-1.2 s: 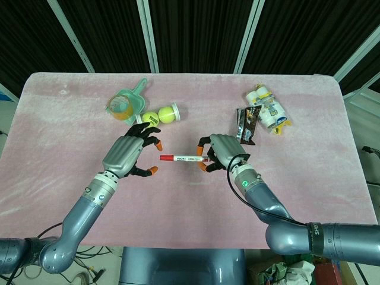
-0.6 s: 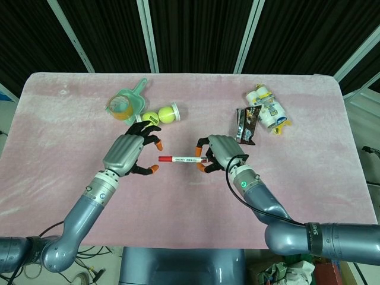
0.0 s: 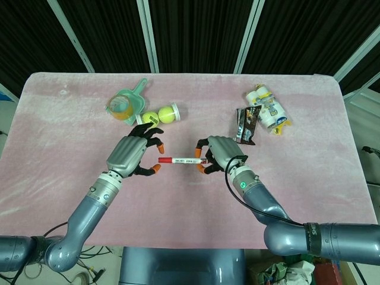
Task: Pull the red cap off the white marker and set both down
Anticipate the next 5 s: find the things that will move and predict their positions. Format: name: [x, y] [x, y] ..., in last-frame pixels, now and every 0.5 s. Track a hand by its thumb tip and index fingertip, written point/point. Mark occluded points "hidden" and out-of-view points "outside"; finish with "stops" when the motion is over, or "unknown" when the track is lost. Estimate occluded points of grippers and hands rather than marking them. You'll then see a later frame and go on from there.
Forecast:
red marker cap: [165, 160] [165, 161] [166, 162] [166, 162] [166, 162] [164, 162] [157, 160] [136, 158] [124, 159] [124, 165] [126, 169]
white marker: [186, 161] [185, 161] [186, 162] [186, 162] [187, 163] [189, 163] [197, 160] [220, 159] [231, 165] [226, 167] [225, 166]
left robot hand: [160, 166]/[162, 153] [162, 166]/[164, 155] [164, 166]/[166, 157] [164, 165]/[165, 159] [166, 165]/[167, 159] [163, 165]/[164, 158] [156, 164]/[157, 157] [135, 161]/[136, 154] [122, 161]/[123, 155] [122, 169]/[125, 151] [123, 171]/[127, 140]
right robot hand: [198, 164]/[198, 157] [198, 165]/[197, 158] [198, 165]/[198, 159] [198, 166]/[198, 159] [199, 166]/[199, 160] [201, 167]/[201, 160] [208, 164]/[208, 157] [231, 164]/[232, 156] [241, 169]/[242, 162] [236, 171]/[237, 165] [235, 170]/[235, 164]

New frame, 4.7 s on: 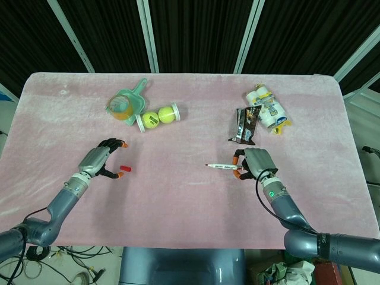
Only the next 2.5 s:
white marker: [224, 166] [226, 166] [221, 173] [224, 177] [226, 180] [226, 180]
left robot hand: [123, 173]/[127, 146] [122, 169]/[127, 135] [113, 169]/[117, 132] [114, 168]/[118, 132] [100, 172]/[101, 133] [78, 178]/[76, 136]
right robot hand: [234, 170]/[235, 164] [235, 170]/[236, 164] [230, 177]/[230, 171] [232, 182]/[231, 163] [252, 178]/[252, 148] [278, 167]/[282, 133]

